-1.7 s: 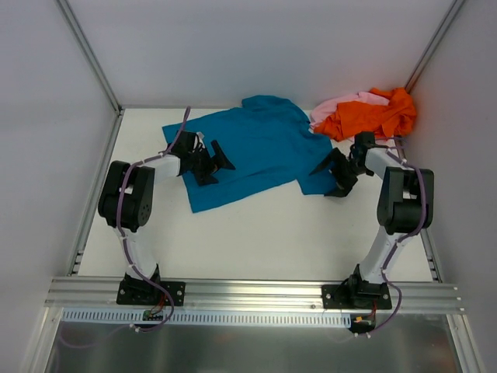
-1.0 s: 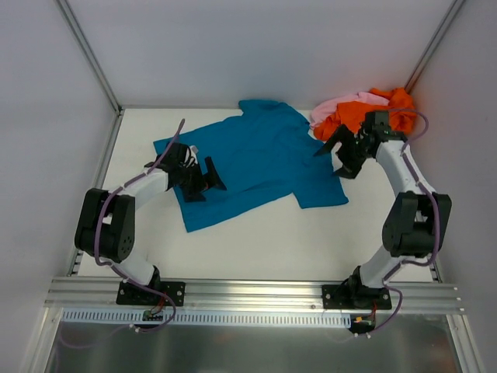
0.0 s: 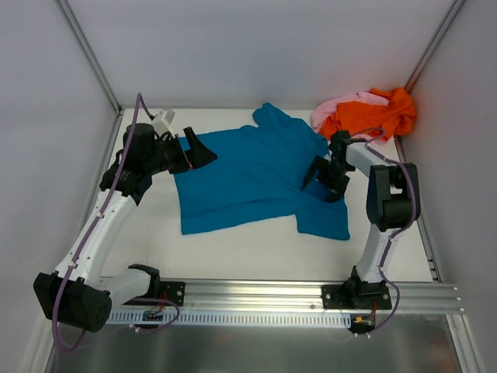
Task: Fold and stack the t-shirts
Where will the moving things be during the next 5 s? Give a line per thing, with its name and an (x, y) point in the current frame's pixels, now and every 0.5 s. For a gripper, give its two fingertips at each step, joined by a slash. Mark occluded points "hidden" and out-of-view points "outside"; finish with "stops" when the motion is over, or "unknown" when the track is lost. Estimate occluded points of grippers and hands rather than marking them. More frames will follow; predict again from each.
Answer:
teal t-shirt: (259, 177) (271, 190) (279, 197) (279, 197) (278, 199) (274, 206) (269, 214) stops
robot's left gripper: (195, 161)/(216, 156) (196, 157)/(217, 152) (207, 166)/(226, 158) (216, 173)/(233, 163) (214, 182)/(231, 172) (206, 196)/(224, 185) (197, 206)/(217, 196) (202, 151)/(222, 142) (201, 153)/(221, 143) (205, 144)/(225, 134) (205, 144)/(226, 135)
robot's right gripper: (304, 189)/(325, 202) (316, 210)/(340, 224) (307, 152)/(329, 165) (301, 169)/(321, 180) (299, 181)/(319, 194) (299, 189)/(318, 203) (303, 188)/(324, 202) (292, 124)/(308, 138) (291, 134)/(304, 149) (303, 126)/(314, 143) (299, 129)/(309, 146)

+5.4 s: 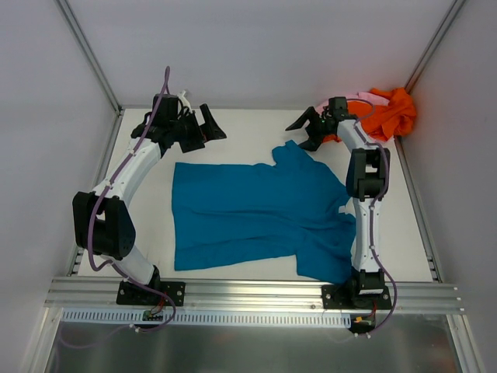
robot's left gripper: (205, 145)/(226, 136) (205, 146)/(226, 137) (203, 156)/(224, 148) (188, 158)/(211, 149) (180, 158)/(200, 148) (186, 150)/(204, 141) (196, 149)/(196, 149) (195, 150)/(195, 150) (176, 140)/(176, 140) (173, 142)/(185, 136) (171, 155)/(179, 147)
robot's right gripper: (287, 131)/(297, 147) (288, 148)/(288, 148) (301, 142)/(301, 142) (322, 132)/(322, 132) (320, 137)/(320, 137) stops

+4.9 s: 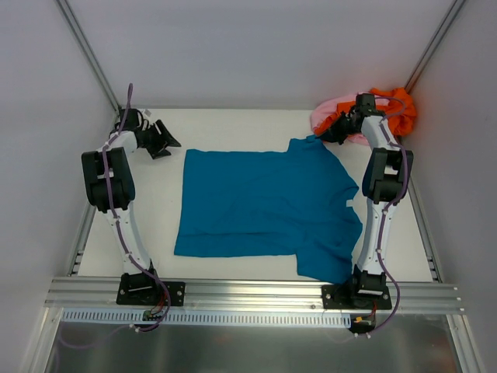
teal t-shirt: (273, 207) (273, 207) (273, 207) (272, 206) (269, 201) (265, 193) stops
robot's left gripper: (171, 153)/(181, 145) (180, 157)/(187, 149) (192, 153)/(198, 146) (197, 153)/(197, 153) (189, 138)/(189, 138) (186, 127)/(186, 126) (186, 135)/(186, 135) stops
robot's right gripper: (317, 138)/(317, 138) (317, 138)/(317, 138) (318, 136)/(318, 136) (318, 137)/(318, 137) (320, 124)/(320, 124) (317, 130)/(317, 131) (314, 112)/(320, 130) (309, 125)/(309, 126) (308, 126)/(308, 126) (314, 112)/(314, 112) (315, 105)/(315, 105)

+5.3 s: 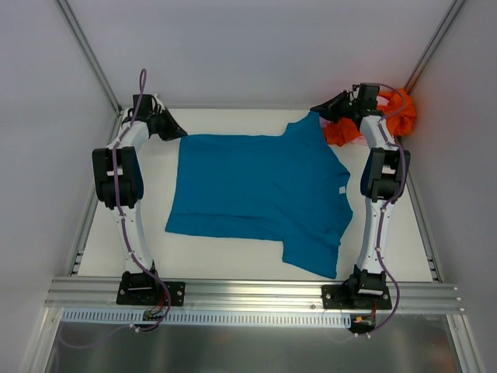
teal t-shirt: (265, 191) (264, 194) (264, 203) (263, 200) (263, 197) (265, 180) (271, 145) (280, 166) (274, 164) (268, 162) (263, 149)
robot's left gripper: (186, 134)/(186, 134) (183, 133)/(184, 132) (187, 145)/(187, 144) (187, 138)/(188, 138) (190, 128)/(190, 128) (185, 111)/(185, 111) (172, 90)/(172, 90) (137, 141)/(138, 142) (138, 154)/(139, 155) (146, 76)/(147, 76) (130, 88)/(130, 88)
robot's right gripper: (311, 110)/(311, 110) (312, 127)/(312, 127) (314, 164)/(314, 164) (314, 132)/(314, 132) (308, 122)/(308, 122) (317, 98)/(317, 98) (346, 70)/(346, 70) (371, 130)/(371, 130) (382, 130)/(382, 130) (380, 71)/(380, 71) (402, 78)/(402, 78)

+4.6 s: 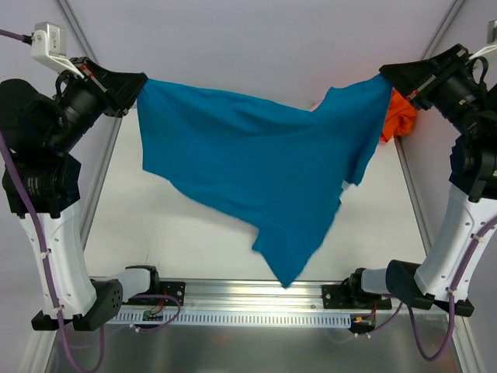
teal t-shirt: (267, 162) (263, 148) (259, 197) (271, 168) (267, 141) (258, 181) (258, 142) (262, 122) (266, 154) (269, 183) (258, 179)
robot's left gripper: (144, 73)/(145, 73) (131, 90)/(132, 90) (148, 107)/(149, 107) (156, 61)/(156, 61) (124, 67)/(125, 68) (130, 89)/(131, 89) (132, 41)/(132, 41) (137, 51)/(137, 51) (137, 70)/(137, 70) (129, 64)/(129, 65) (149, 120)/(150, 120)
robot's right gripper: (385, 66)/(385, 66) (400, 83)/(400, 83) (389, 100)/(389, 100) (383, 66)/(383, 66) (401, 56)/(401, 56) (398, 79)/(398, 79) (400, 51)/(400, 51) (417, 41)/(417, 41) (436, 50)/(436, 50) (439, 45)/(439, 45) (364, 114)/(364, 114)

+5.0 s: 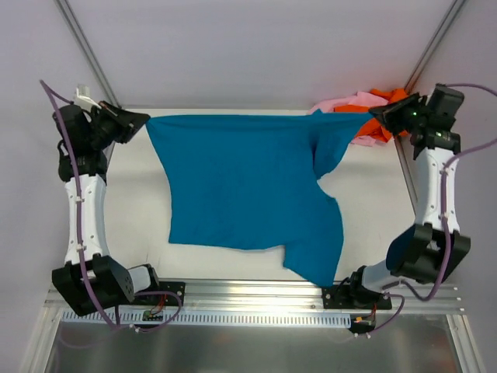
teal t-shirt: (258, 184) (263, 118) (275, 132) (278, 217) (270, 225) (259, 204) (248, 183) stops
robot's left gripper: (146, 115)/(146, 114) (143, 65)/(143, 64) (131, 66)/(132, 66) (132, 146)/(133, 146) (140, 124)/(141, 124) (153, 121)/(154, 120) (164, 110)/(165, 109) (173, 103)/(175, 99) (168, 105)/(178, 95) (183, 149)/(195, 134) (190, 182)/(207, 165)
robot's right gripper: (372, 109)/(372, 109) (371, 60)/(371, 60) (413, 56)/(413, 56) (434, 138)/(434, 138) (415, 106)/(415, 106) (361, 116)/(361, 116) (324, 110)/(324, 110) (309, 99)/(310, 101) (309, 87)/(322, 103) (285, 139)/(300, 154) (282, 164)/(298, 179)

